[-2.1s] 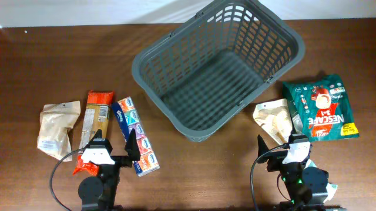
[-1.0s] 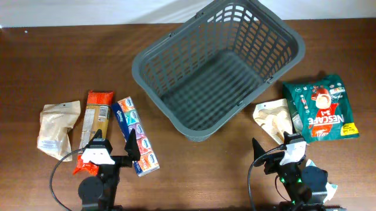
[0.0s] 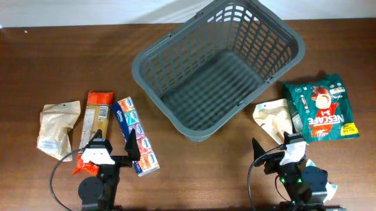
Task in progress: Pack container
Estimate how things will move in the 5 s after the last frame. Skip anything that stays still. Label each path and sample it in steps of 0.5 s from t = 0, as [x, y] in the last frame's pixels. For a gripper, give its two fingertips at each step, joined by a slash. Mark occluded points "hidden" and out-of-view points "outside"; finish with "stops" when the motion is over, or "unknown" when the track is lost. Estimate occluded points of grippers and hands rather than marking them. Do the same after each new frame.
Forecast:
robot's left gripper: [102, 131]/[131, 130] [97, 126]/[130, 128] [58, 108]/[106, 112] [59, 118]/[96, 124] [83, 126]/[83, 126] [127, 123]/[127, 123] [169, 152]/[169, 152] [231, 146]/[231, 146] [224, 131]/[224, 131] [229, 142]/[229, 142] [227, 149]/[227, 149]
robot's right gripper: [255, 140]/[283, 134] [262, 136]/[293, 129] [294, 147]/[336, 136] [304, 143]/[335, 133] [346, 132]/[346, 132] [330, 90]/[330, 90] [332, 76]/[332, 76] [330, 80]/[330, 80] [336, 84]/[336, 84] [298, 45]/[298, 45] [277, 53]/[277, 53]

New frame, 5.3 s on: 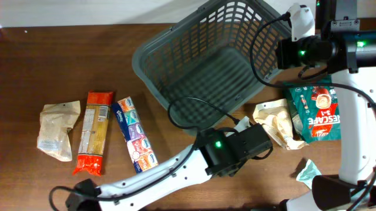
gray plastic basket: [217, 64] [217, 64] [216, 64] [215, 62] [217, 59] [224, 55] [231, 52] stops
robot's left gripper: [226, 149]/[226, 149] [225, 149]/[225, 149] [210, 139]/[210, 139] [201, 130]/[201, 130] [198, 125]/[198, 125] [184, 113]/[184, 113] [169, 102]/[169, 102] [169, 103]/[169, 103] [163, 84]/[163, 84] [72, 91]/[72, 91] [57, 84]/[57, 84]
robot's right gripper: [277, 52]/[277, 52] [271, 57]/[271, 57] [270, 58]/[270, 58] [270, 59]/[270, 59] [270, 66]/[270, 66] [270, 71]/[270, 71] [270, 75]/[270, 75] [270, 73]/[270, 73] [288, 43]/[288, 43] [346, 50]/[346, 50] outside

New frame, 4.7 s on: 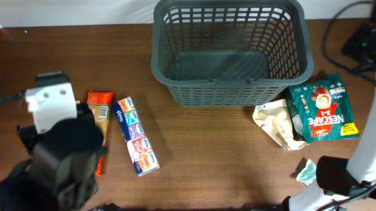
gray plastic basket: [231, 52] [231, 52] [231, 52] [230, 51] [227, 51] [216, 49] [210, 48] stops
robot's left gripper: [53, 90]/[53, 90] [76, 84]/[76, 84] [102, 88]/[102, 88] [116, 90]/[116, 90] [118, 96]/[118, 96] [119, 98]/[119, 98] [116, 99]/[116, 99] [76, 93]/[102, 91] [62, 87]/[99, 82] [61, 86]/[103, 81] [61, 83]/[103, 81]
robot's right gripper: [372, 55]/[372, 55] outside [353, 75]/[353, 75] [310, 68]/[310, 68] [297, 66]/[297, 66] [280, 64]/[280, 64] [279, 66]/[301, 72] [342, 63]/[372, 79] outside outside [339, 84]/[366, 94]

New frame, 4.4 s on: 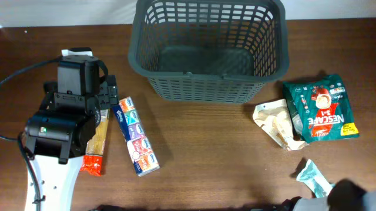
green Nescafe coffee bag: [321, 108] [321, 108] [321, 108] [321, 108] [321, 108] [321, 108] [320, 109] [315, 110] [306, 114] [308, 113] [318, 108]
crumpled beige pouch: [277, 124] [277, 124] [277, 124] [277, 124] [277, 124] [277, 124] [276, 124] [273, 126] [263, 132] [259, 134] [259, 134]
robot's left gripper: [61, 86]/[103, 81] [61, 85]/[103, 82] [60, 78]/[103, 77] [68, 77]/[110, 77] [73, 79]/[114, 80] [73, 81]/[115, 82] [77, 81]/[118, 82] stops
robot's right gripper: outside [341, 85]/[369, 97] [342, 101]/[367, 106] [360, 100]/outside [351, 90]/outside [335, 99]/[354, 96] [328, 105]/[344, 101] [318, 109]/[324, 108] [311, 112]/[311, 112] [342, 75]/[342, 75] outside

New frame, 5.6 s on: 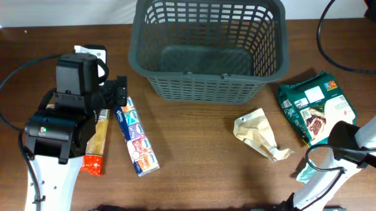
green Nescafe coffee bag: [317, 110] [317, 110] [317, 110] [317, 110] [317, 110] [315, 109] [308, 106] [306, 103] [306, 102] [314, 94] [327, 58]
robot's right gripper: outside outside outside outside [358, 100]/[374, 126] [323, 107]/[343, 123] [314, 106]/[334, 119] [312, 105]/[326, 114] [317, 109]/[320, 111] [320, 102]/[322, 105] [365, 49]/[369, 51]

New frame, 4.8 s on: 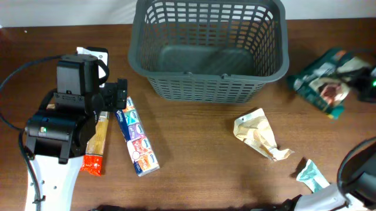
green Nescafe coffee bag: [327, 81] [327, 23] [238, 29] [236, 42] [235, 54] [233, 64] stops
robot's left gripper: [77, 80]/[118, 83] [77, 78]/[118, 81] [77, 78]/[118, 81] [77, 78]/[118, 82] [68, 79]/[110, 81] [47, 85]/[90, 82] [47, 83]/[89, 81] [49, 83]/[91, 80] stops
robot's right gripper: [346, 74]/[349, 76] outside [257, 5]/[263, 4] [236, 39]/[251, 36] [251, 6]/outside outside [311, 127]/[340, 145] [283, 135]/[309, 139] [269, 136]/[289, 129] [259, 135]/[275, 126] [254, 146]/[269, 138]

